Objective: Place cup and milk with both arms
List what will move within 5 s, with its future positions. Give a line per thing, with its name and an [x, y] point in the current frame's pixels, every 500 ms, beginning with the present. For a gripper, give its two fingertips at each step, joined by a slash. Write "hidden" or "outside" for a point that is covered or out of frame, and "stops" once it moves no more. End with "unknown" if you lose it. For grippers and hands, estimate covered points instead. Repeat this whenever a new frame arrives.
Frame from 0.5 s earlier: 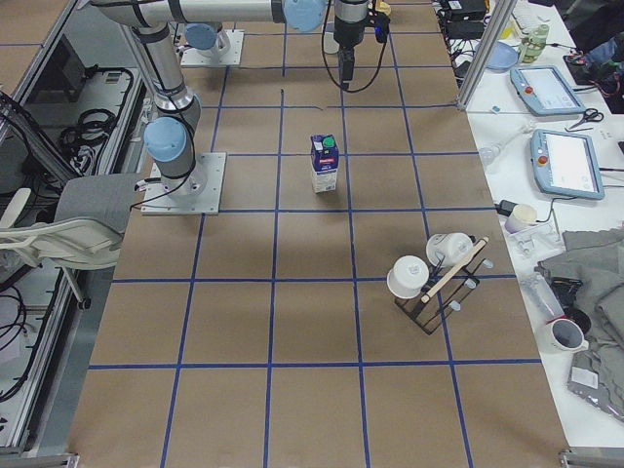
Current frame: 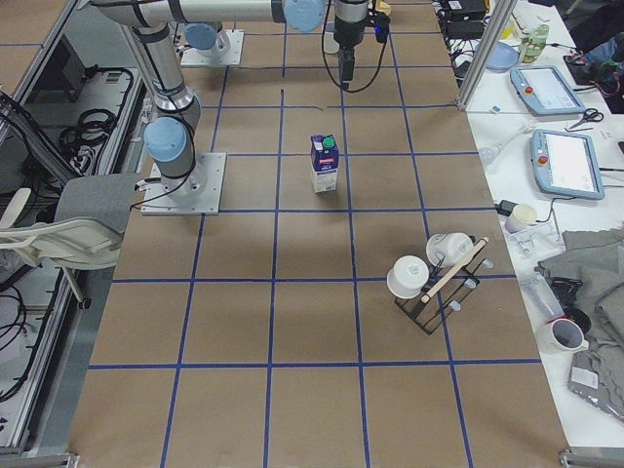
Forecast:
right gripper: [346, 84]/[346, 76] [346, 84]/[346, 76] [346, 84]/[346, 76] [346, 85]/[346, 77] [347, 87]/[347, 79] [346, 108]/[343, 100] [344, 139]/[338, 130] [339, 152]/[331, 142] [336, 157]/[327, 146] stops

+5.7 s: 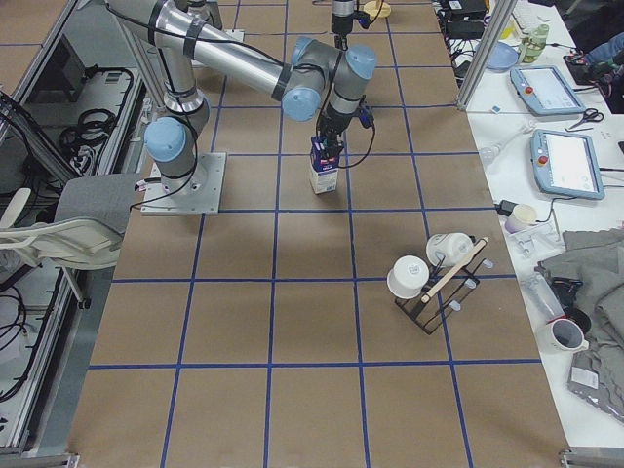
blue and white milk carton: [324, 165] [329, 155] [335, 145] [338, 131] [340, 115] [342, 99] stops
right gripper: [331, 156]/[327, 147] [335, 144]/[332, 135] [338, 131]/[337, 123] [341, 116]/[341, 109] [343, 100]/[343, 92] [346, 83]/[346, 75] [346, 81]/[346, 73] [345, 81]/[345, 74] [345, 79]/[345, 72] [345, 73]/[345, 65] [345, 67]/[345, 59]

